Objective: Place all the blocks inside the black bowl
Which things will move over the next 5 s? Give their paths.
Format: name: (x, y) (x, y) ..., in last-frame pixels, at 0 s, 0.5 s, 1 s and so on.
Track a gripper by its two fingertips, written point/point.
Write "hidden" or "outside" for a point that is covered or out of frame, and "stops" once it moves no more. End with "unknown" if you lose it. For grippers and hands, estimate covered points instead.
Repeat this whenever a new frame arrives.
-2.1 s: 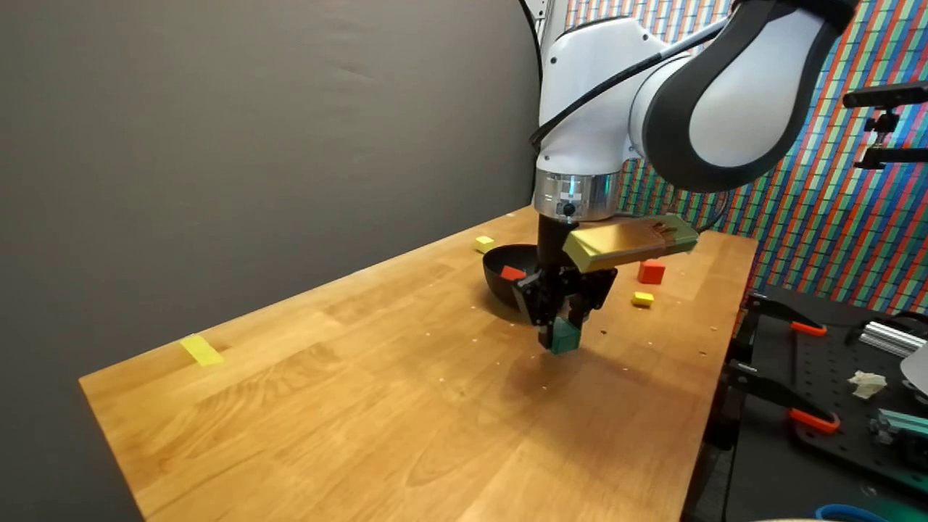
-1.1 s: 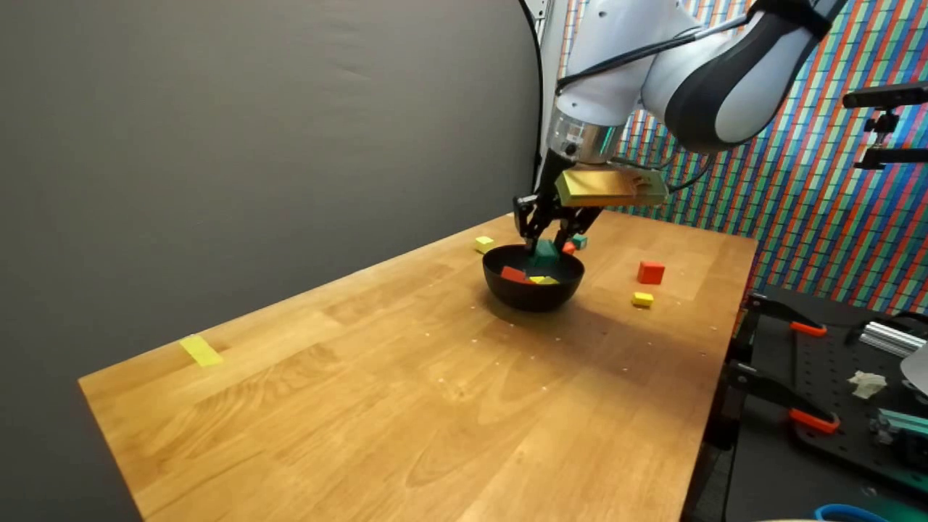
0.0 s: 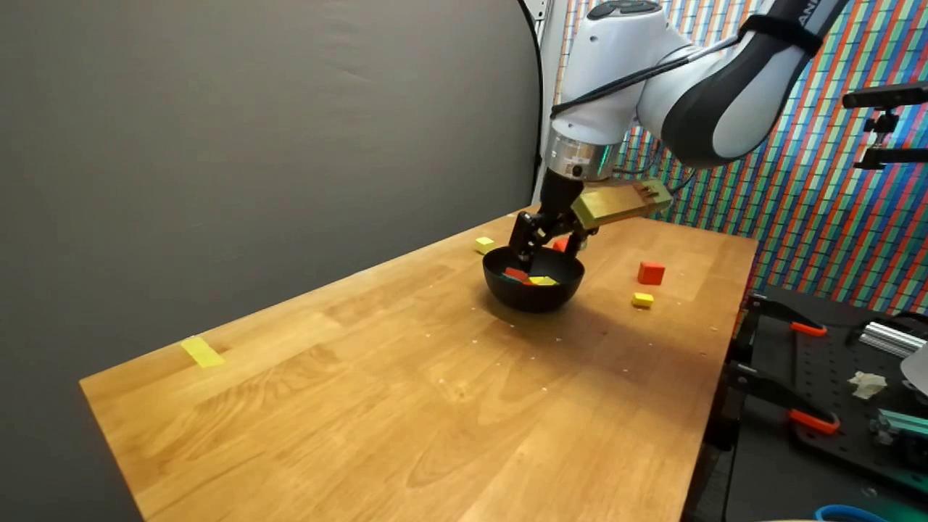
pale yellow block: (484, 244) (484, 244) (484, 244) (484, 244) (484, 244) (484, 244) (484, 244) (484, 244) (486, 244) (490, 227) (510, 217)
gripper: (566, 257)/(524, 270) (603, 220)/(577, 237) (590, 214)/(569, 229) (567, 194)/(542, 204) (523, 190)/(494, 197) (499, 204)/(471, 213) (503, 210)/(474, 220) (502, 231)/(469, 240) (499, 241)/(479, 246) (493, 239)/(481, 242) (508, 204)/(495, 207)

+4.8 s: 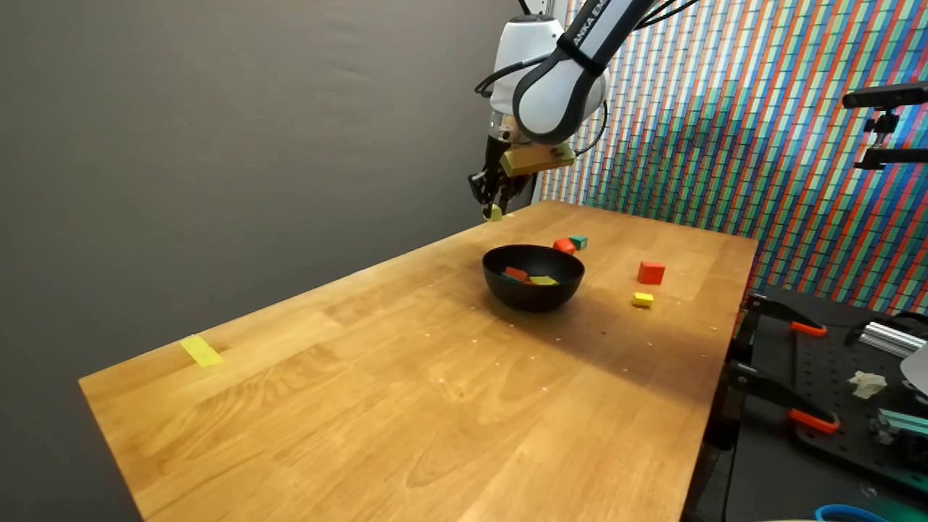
pale yellow block: (493, 213) (536, 222) (553, 246) (538, 281) stops
red block: (564, 246) (564, 246) (564, 246) (564, 246) (564, 246) (564, 246) (564, 246) (564, 246) (564, 246) (569, 246) (557, 217)
gripper: (500, 213)/(487, 217) (528, 205)/(514, 207) (586, 233)/(565, 232) (596, 191)/(560, 190) (617, 172)/(586, 177) (602, 185)/(576, 197) (579, 210)/(553, 224) (576, 240)/(547, 252) (563, 244)/(540, 252) (572, 252)/(559, 257) (558, 216)/(543, 219)

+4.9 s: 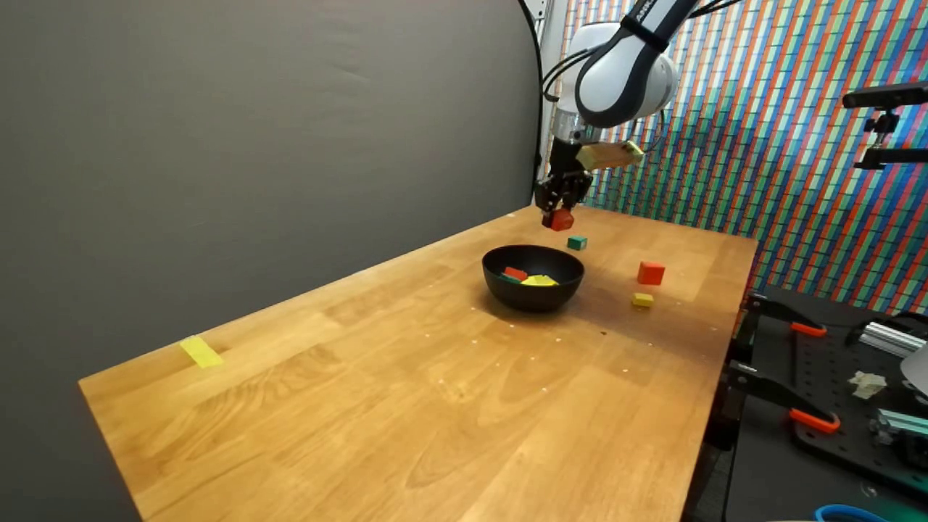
red block: (560, 219) (542, 207) (532, 258) (531, 265) stops
small teal block: (577, 242) (577, 242) (577, 242) (577, 242) (577, 242) (577, 242) (577, 242) (577, 242) (567, 229) (547, 204) (539, 208)
gripper: (561, 222)/(547, 226) (542, 210)/(525, 211) (542, 213)/(514, 215) (587, 159)/(559, 166) (606, 177)/(583, 190) (613, 202)/(594, 217) (591, 225)/(572, 238) (585, 235)/(569, 246) (571, 239)/(563, 244) (546, 195)/(537, 198) (536, 210)/(524, 212)

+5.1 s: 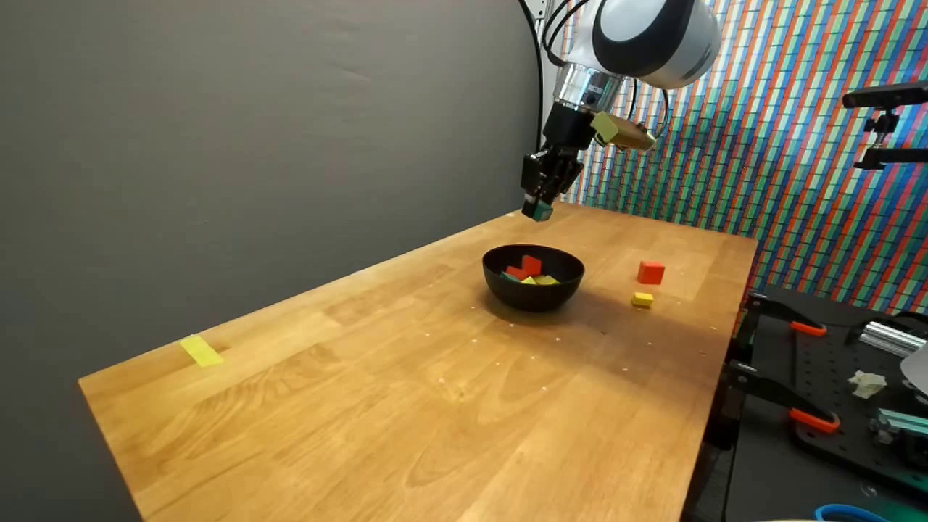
small teal block: (539, 212) (550, 260) (552, 270) stops
gripper: (539, 215)/(527, 216) (567, 219)/(538, 221) (572, 195)/(540, 198) (544, 218)/(514, 223) (538, 237)/(509, 244) (532, 248)/(515, 253) (529, 239)/(519, 242) (527, 219)/(515, 221) (557, 247)/(537, 250) (580, 240)/(545, 244) (664, 238)/(624, 239)

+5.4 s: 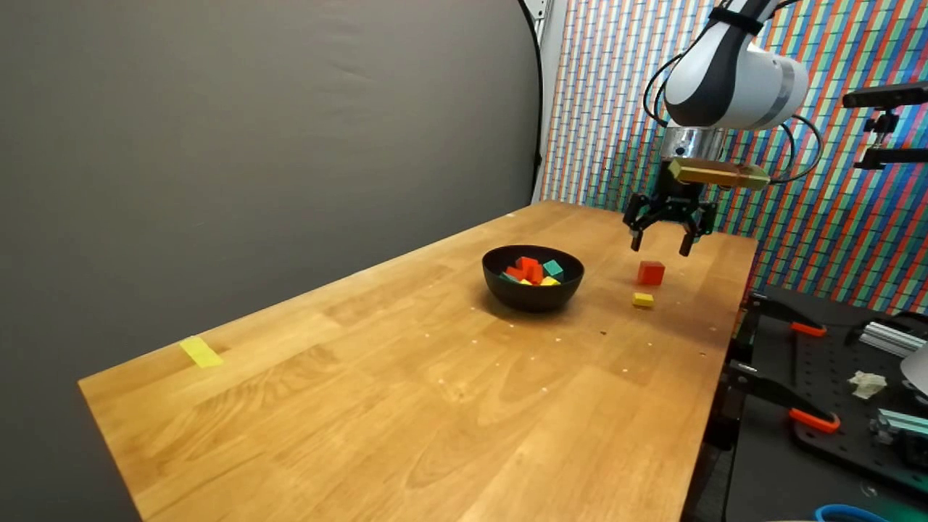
red cube: (651, 273) (633, 260) (615, 247) (587, 229) (525, 239) (500, 260) stops
gripper: (681, 255)/(637, 251) (668, 279)/(633, 275) (642, 277)/(623, 276) (593, 239)/(575, 238) (511, 212)/(490, 209) (522, 227)/(488, 220) (624, 253)/(595, 261) (658, 260)/(632, 273) (655, 278)/(633, 293) (651, 294)/(637, 304) (647, 295)/(643, 299)

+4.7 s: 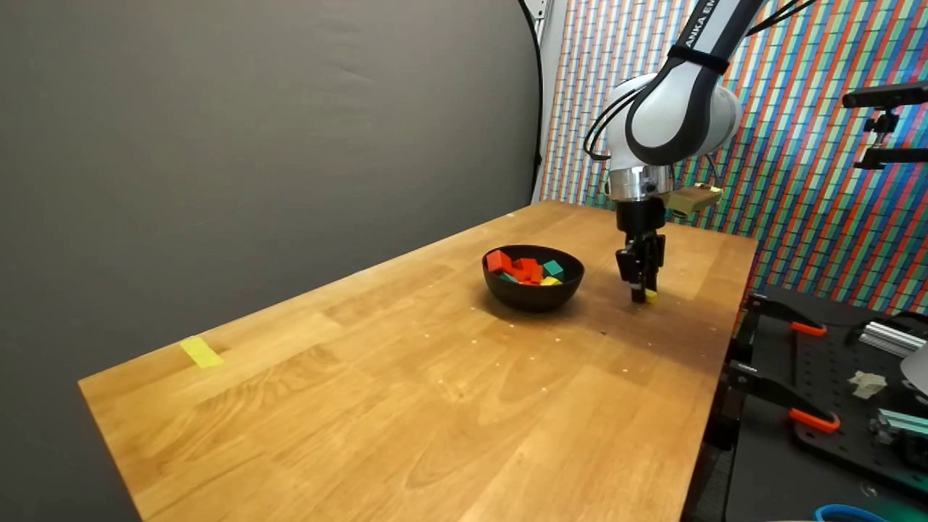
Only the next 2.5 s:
large teal block: (512, 281) (512, 281) (503, 283) (494, 284) stops
red block: (526, 268) (526, 268) (518, 268) (508, 268) stops
small teal block: (552, 270) (552, 270) (542, 270) (531, 270) stops
small red block: (535, 274) (535, 274) (526, 274) (517, 274) stops
red cube: (499, 261) (499, 261) (489, 262) (479, 264) stops
small yellow block: (647, 296) (636, 290) (594, 256) (550, 220) (540, 238) (532, 261)
black bowl: (534, 277) (534, 277) (525, 278) (515, 278) stops
gripper: (649, 294)/(639, 302) (640, 293)/(635, 297) (570, 261)/(564, 264) (546, 221)/(540, 224) (529, 229)/(523, 233) (539, 223)/(516, 232)

